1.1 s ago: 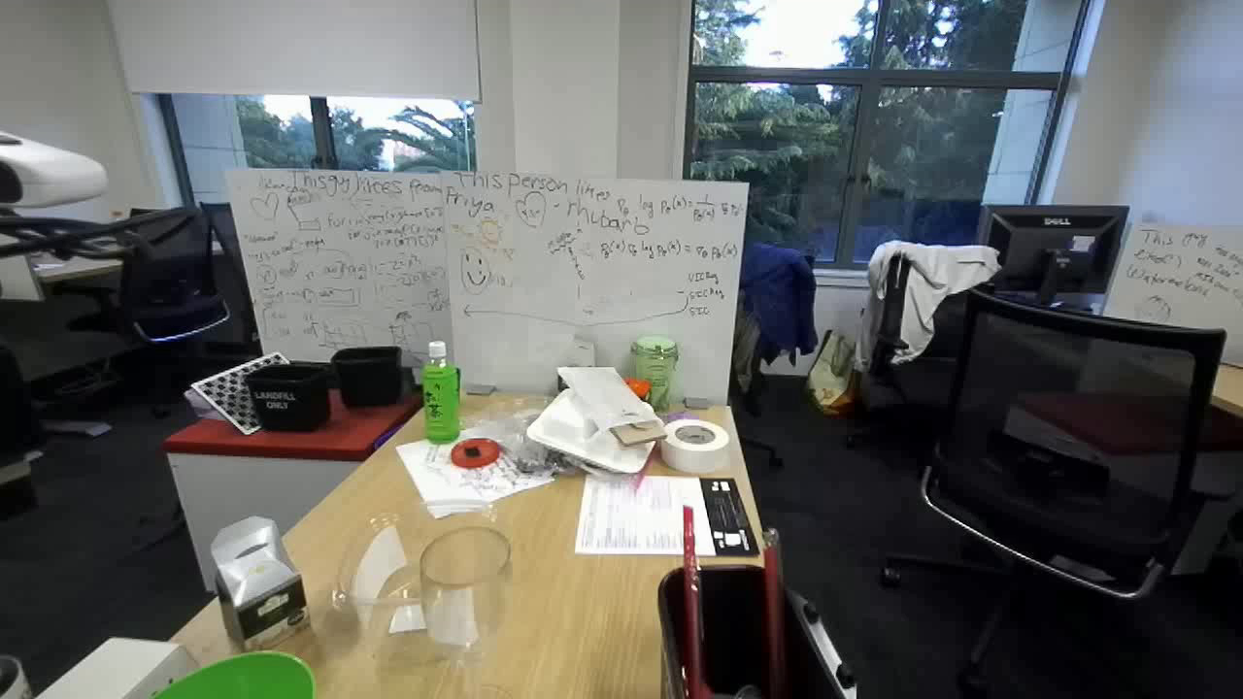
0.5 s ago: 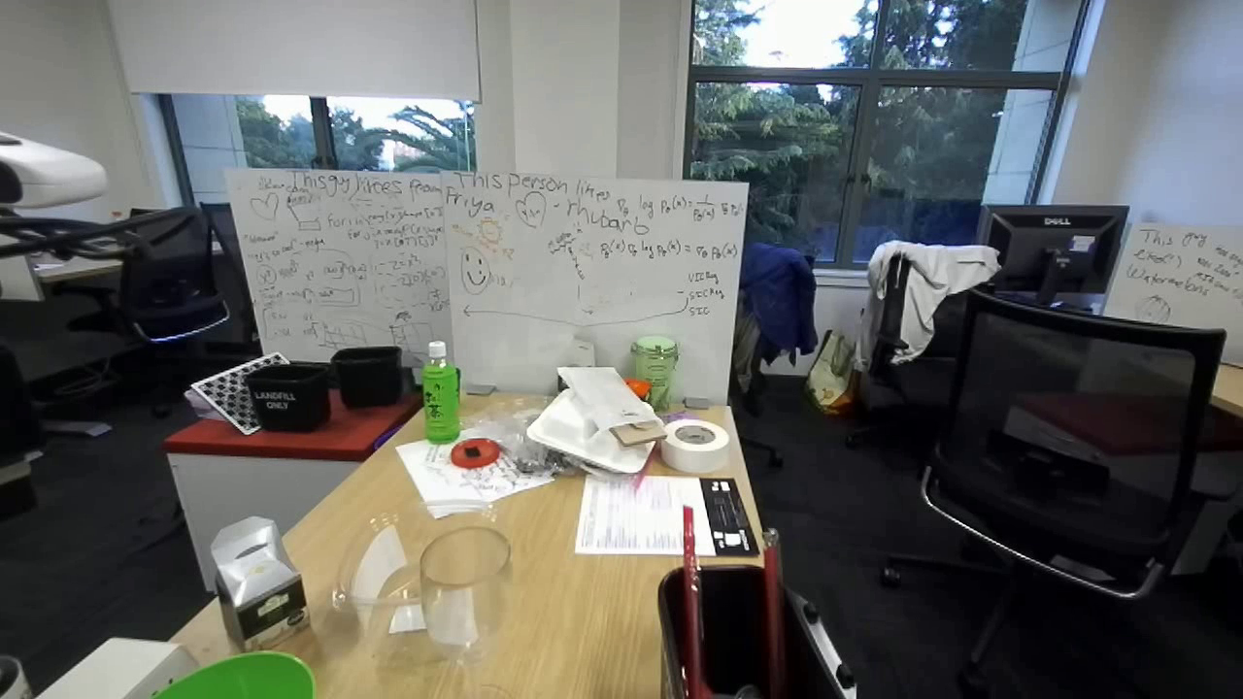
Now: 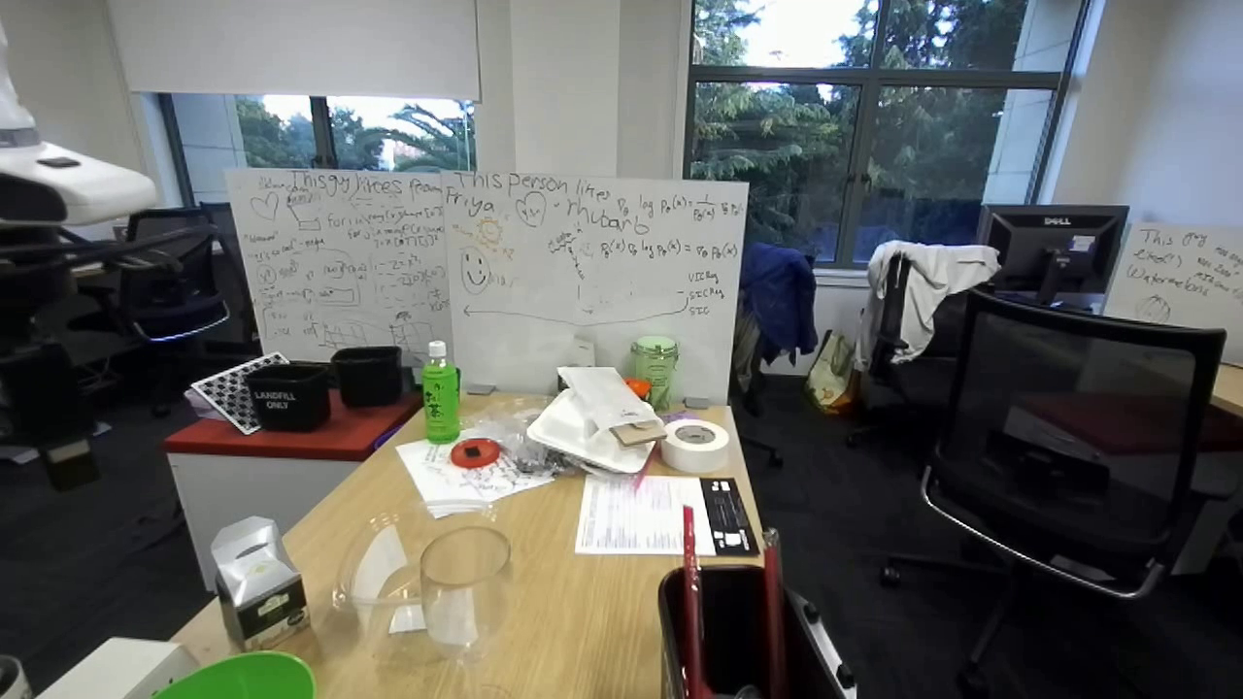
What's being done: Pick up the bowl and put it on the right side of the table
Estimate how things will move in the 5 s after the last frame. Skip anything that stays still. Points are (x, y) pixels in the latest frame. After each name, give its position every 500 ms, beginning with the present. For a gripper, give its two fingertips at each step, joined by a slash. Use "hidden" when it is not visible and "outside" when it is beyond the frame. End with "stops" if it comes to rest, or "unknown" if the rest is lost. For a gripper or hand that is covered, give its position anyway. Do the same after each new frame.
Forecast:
clear plastic bowl: (414, 575) (414, 575) (414, 575) (414, 575) (414, 575) (414, 575) (414, 575) (414, 573) (417, 565) (423, 542) (431, 478)
gripper: (85, 478)/(41, 432) (221, 494)/(212, 442) (267, 518)/(264, 463) (272, 542)/(276, 483) (288, 616)/(317, 541) (334, 627)/(367, 552) (356, 635)/(388, 564) (367, 625)/(386, 585) (376, 613)/(379, 606) (380, 575)/(383, 568) (375, 498)/(377, 492)

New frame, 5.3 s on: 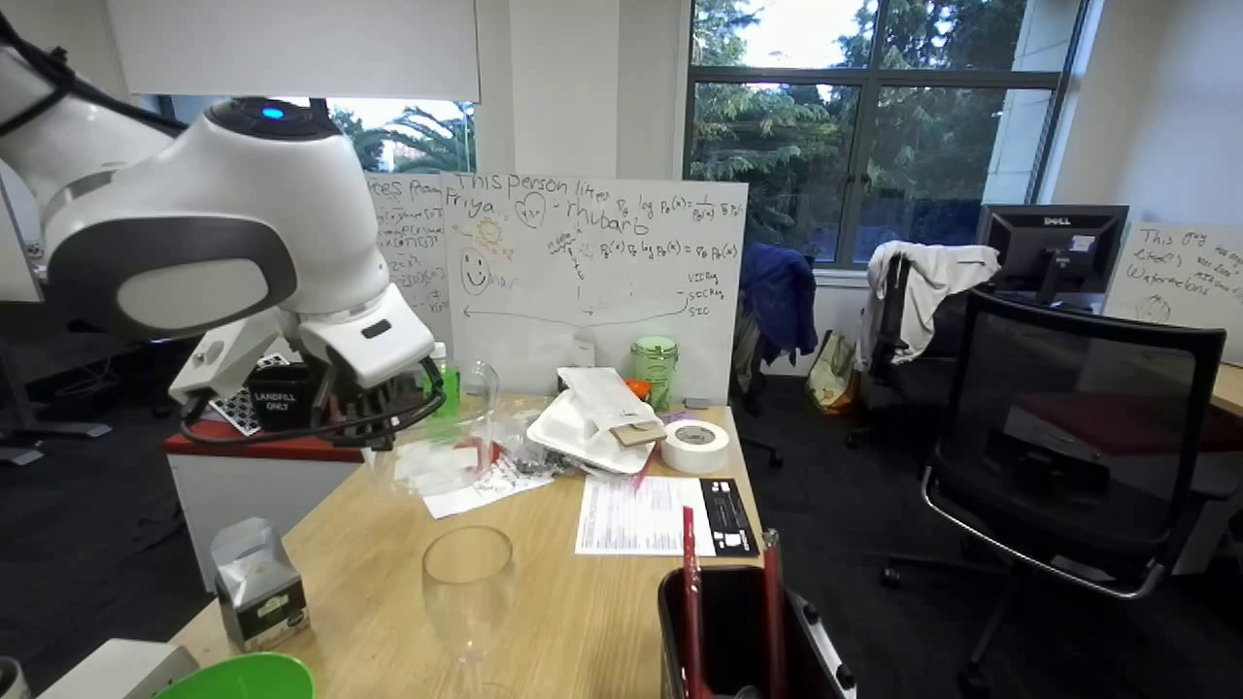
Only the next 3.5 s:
clear plastic bowl: (437, 435) (431, 379) (489, 412) (466, 621) hidden hidden hidden hidden
gripper: (385, 450)/(387, 444) (363, 381)/(365, 374) (396, 426)/(402, 416) (329, 692)/(344, 678) outside outside outside (273, 612)/(412, 540)

